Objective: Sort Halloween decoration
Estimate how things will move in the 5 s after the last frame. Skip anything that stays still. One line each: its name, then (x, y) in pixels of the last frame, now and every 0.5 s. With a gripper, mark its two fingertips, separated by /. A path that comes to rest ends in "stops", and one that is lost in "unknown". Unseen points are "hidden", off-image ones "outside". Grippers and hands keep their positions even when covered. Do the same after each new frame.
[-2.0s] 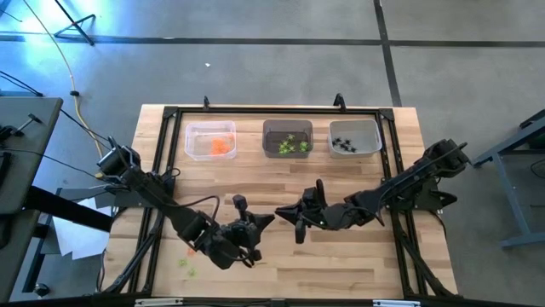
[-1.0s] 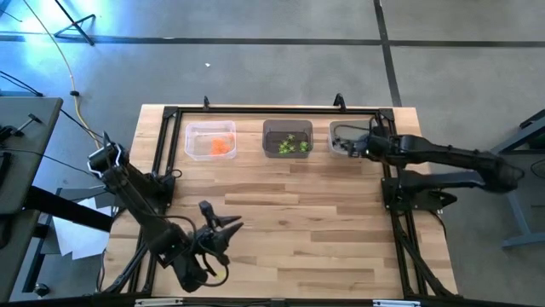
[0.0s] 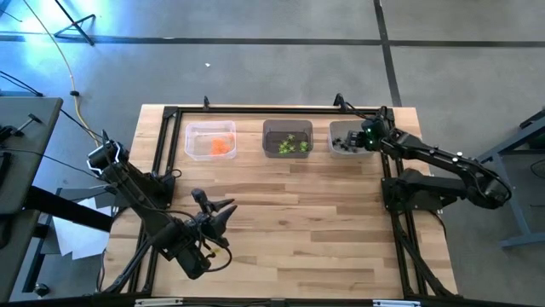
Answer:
robot's left gripper: (234, 199)/(236, 204) (229, 198)/(232, 203) (203, 191)/(205, 196) (192, 237)/(192, 242) (186, 252)/(185, 258) (191, 249)/(188, 259) (193, 242)/(190, 252) (190, 246)/(190, 249) (193, 237)/(193, 237) (198, 169)/(198, 170) (201, 147)/(202, 148)
robot's right gripper: (356, 138)/(361, 139) (353, 139)/(359, 140) (329, 148)/(331, 147) (304, 190)/(305, 188) (285, 219)/(286, 217) (280, 223)/(282, 221) stops

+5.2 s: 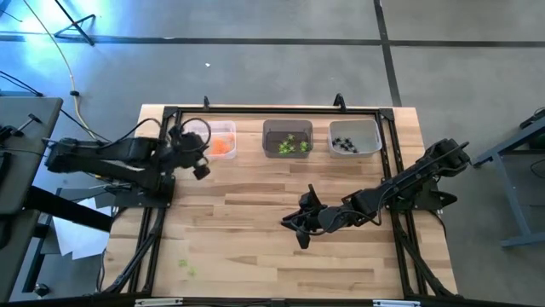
robot's left gripper: (207, 143)/(207, 144) (210, 138)/(211, 138) (215, 137)/(216, 138) (211, 134)/(217, 141) (212, 148)/(215, 153) (207, 203)/(207, 209) (190, 244)/(190, 252) (183, 259)/(183, 270) (185, 252)/(185, 263) (185, 255)/(185, 255) (184, 252)/(184, 252)

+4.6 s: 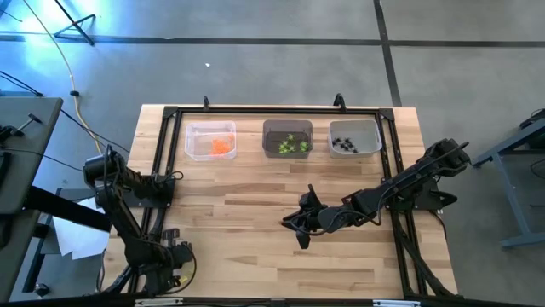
robot's left gripper: (185, 255)/(185, 256) (185, 252)/(185, 252) (211, 240)/(211, 241) (272, 188)/(272, 188) (281, 138)/(281, 139) (284, 133)/(284, 133) (283, 131)/(284, 134) (284, 132)/(286, 137) (271, 179)/(271, 181) (248, 225)/(248, 228) (211, 258)/(213, 262)

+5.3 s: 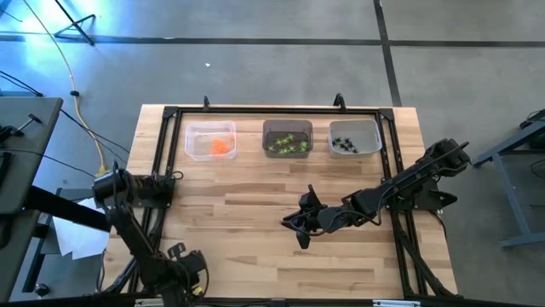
robot's left gripper: (196, 267)/(199, 273) (194, 267)/(197, 273) (195, 268)/(195, 268) (199, 267)/(199, 267) (202, 265)/(202, 265) (217, 239)/(217, 239) (247, 200)/(247, 200) (276, 163)/(276, 163) (281, 139)/(281, 139) (278, 133)/(279, 133) (279, 133)/(280, 137)

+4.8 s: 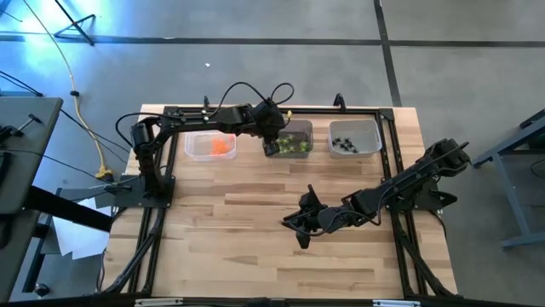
robot's left gripper: (278, 131)/(279, 134) (278, 142)/(279, 145) (235, 172)/(236, 176) (217, 200)/(217, 204) (216, 214)/(215, 217) (212, 207)/(211, 211) (212, 191)/(212, 194) (213, 164)/(214, 167) stops
robot's right gripper: (282, 223)/(284, 220) (282, 223)/(284, 220) (283, 223)/(284, 220) (283, 223)/(284, 220) (283, 223)/(284, 220) (283, 223)/(284, 220) (283, 223)/(285, 220) (283, 223)/(285, 220) (283, 223)/(285, 220) (283, 223)/(285, 220) (295, 242)/(296, 238)

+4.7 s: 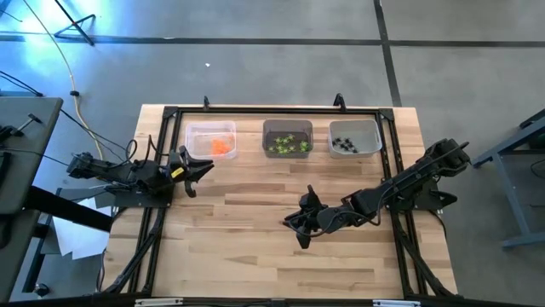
robot's right gripper: (283, 223)/(285, 220) (294, 238)/(294, 234) (282, 201)/(284, 199) (307, 192)/(307, 191) (328, 188)/(327, 187) (336, 185)/(334, 184) (340, 185)/(338, 183) (345, 180)/(344, 179) (345, 184)/(343, 183) stops

